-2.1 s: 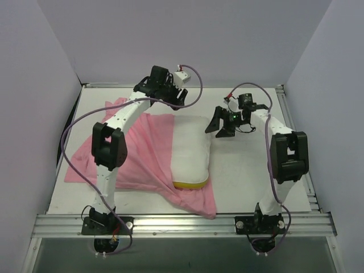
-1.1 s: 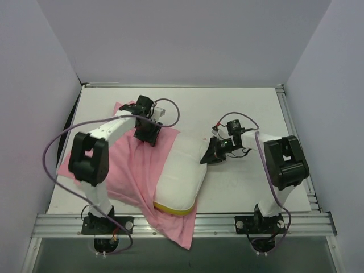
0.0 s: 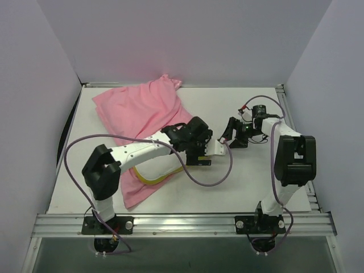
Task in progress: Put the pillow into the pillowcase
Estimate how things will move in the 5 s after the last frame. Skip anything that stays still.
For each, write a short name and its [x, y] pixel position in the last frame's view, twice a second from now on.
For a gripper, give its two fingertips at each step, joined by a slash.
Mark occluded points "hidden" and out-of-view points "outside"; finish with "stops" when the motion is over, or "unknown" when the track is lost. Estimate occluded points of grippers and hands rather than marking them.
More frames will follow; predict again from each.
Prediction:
white pillow with yellow edge: [159, 138] [160, 136] [159, 135] [158, 134] [151, 122] [145, 113] [151, 118] [158, 123] [160, 124] [158, 123] [154, 129]
pink pillowcase: [146, 133] [146, 132] [147, 133] [149, 135] [154, 130] [162, 125] [164, 129] [165, 132] [163, 134] [160, 133] [152, 138]
robot's left gripper: [200, 143]/[199, 162] [194, 146]/[194, 146] [184, 139]/[184, 139] [184, 149]/[184, 149] [179, 136]/[179, 136] [156, 114]/[156, 114] [163, 128]/[163, 128] [200, 126]/[201, 126] [190, 125]/[197, 133] [166, 133]/[171, 141] [180, 137]/[180, 137]
robot's right gripper: [219, 142]/[229, 147] [218, 139]/[229, 145] [198, 137]/[208, 141] [209, 150]/[209, 151] [219, 161]/[219, 161] [232, 151]/[232, 151] [232, 151]/[232, 152] [232, 140]/[238, 148] [214, 144]/[219, 149] [196, 150]/[201, 154] [197, 145]/[198, 147]

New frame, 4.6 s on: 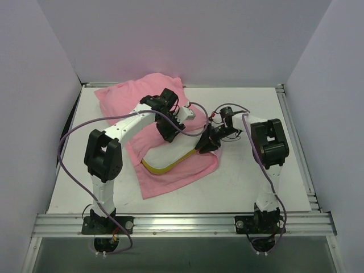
white pillow with yellow edge: [158, 122] [153, 131] [148, 140] [145, 142] [145, 143] [144, 140] [140, 136] [135, 130] [135, 130] [134, 139] [138, 147]
pink pillowcase: [159, 133] [150, 140] [140, 147] [134, 149] [132, 148] [137, 144] [143, 139] [143, 137] [145, 137] [146, 144] [150, 152]
robot's left gripper: [167, 135]/[172, 142] [201, 136]/[201, 136] [192, 150]/[192, 150] [177, 133]/[183, 142] [191, 150]/[194, 162] [197, 163]/[197, 171] [161, 163]/[162, 164] [193, 143]/[195, 153] [183, 127]/[186, 131] [173, 121]/[179, 127] [180, 129]/[186, 137]
robot's right gripper: [196, 149]/[200, 152] [197, 142]/[198, 144] [197, 137]/[199, 142] [225, 131]/[233, 138] [204, 161]/[213, 166] [212, 161]/[213, 162] [229, 159]/[230, 160] [218, 162]/[219, 163] [224, 163]/[225, 164] [233, 159]/[233, 159] [235, 144]/[242, 149]

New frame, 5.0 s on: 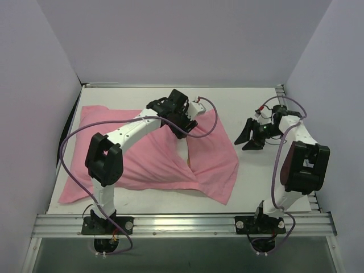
white pillow with yellow edge: [138, 147] [137, 147] [134, 148] [129, 149] [127, 149] [132, 149] [138, 143] [140, 142] stops
pink pillowcase: [150, 152] [149, 152] [144, 152] [140, 154] [138, 154] [143, 155] [146, 149] [148, 147] [148, 147] [149, 146] [150, 144]
robot's left gripper: [180, 128]/[186, 137] [176, 120]/[188, 132] [175, 134]/[175, 134] [174, 135]/[174, 135] [172, 135]/[172, 135] [170, 143]/[170, 143] [180, 137]/[180, 137] [179, 119]/[184, 120] [160, 138]/[167, 146] [177, 152]/[181, 164] [174, 155]/[174, 155]
robot's right gripper: [235, 144]/[242, 149] [213, 129]/[219, 131] [197, 132]/[203, 135] [181, 135]/[189, 137] [182, 143]/[183, 143] [197, 127]/[198, 127] [189, 133]/[190, 134] [202, 132]/[209, 136] [206, 163]/[213, 166] [217, 160]/[224, 162] [217, 154]/[222, 157]

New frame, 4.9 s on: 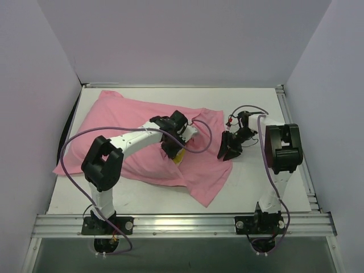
white pillow with yellow edge: [139, 140] [145, 137] [146, 137] [146, 137] [146, 137] [146, 137] [145, 135] [147, 136] [146, 136] hidden hidden
pink pillowcase: [148, 145] [154, 141] [154, 140] [155, 140] [154, 140] [154, 140] [154, 138] [156, 138] [155, 138] [154, 138] [160, 140]
robot's left gripper: [173, 158]/[173, 158] [186, 148]/[186, 148] [189, 146]/[189, 146] [186, 149]/[186, 149] [186, 150]/[186, 150] [186, 150]/[186, 150] [188, 147]/[188, 147] [187, 136]/[192, 141] [180, 144]/[187, 148] [187, 127]/[187, 127] [199, 140]/[199, 140]
robot's right gripper: [219, 157]/[224, 160] [196, 146]/[199, 147] [187, 160]/[194, 162] [213, 159]/[214, 159] [199, 155]/[206, 157] [192, 159]/[193, 159] [203, 147]/[204, 148] [199, 146]/[200, 147] [193, 145]/[194, 145] [181, 147]/[182, 148] [208, 142]/[216, 147]

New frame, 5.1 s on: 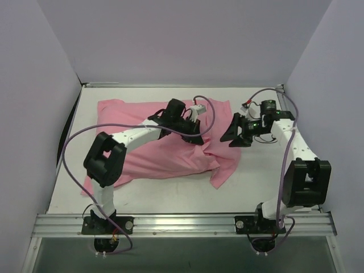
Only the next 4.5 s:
pink pillowcase: [161, 140] [165, 140] [164, 140] [165, 139] [167, 126] [172, 119] [178, 127] stops
robot's left gripper: [204, 144]/[204, 144] [180, 127]/[189, 133] [100, 165]/[113, 171] [99, 186]/[108, 190] [100, 150]/[100, 150] [71, 106]/[71, 106] [94, 83]/[94, 83] [92, 82]/[109, 83] [106, 131]/[121, 133] [107, 143]/[122, 146]
robot's right gripper: [220, 140]/[229, 145] [225, 154]/[239, 151] [229, 171]/[244, 160] [222, 172]/[231, 167] [236, 147]/[237, 146] [272, 106]/[274, 105] [272, 80]/[274, 80] [256, 88]/[277, 84] [243, 137]/[261, 136] [238, 155]/[256, 157]

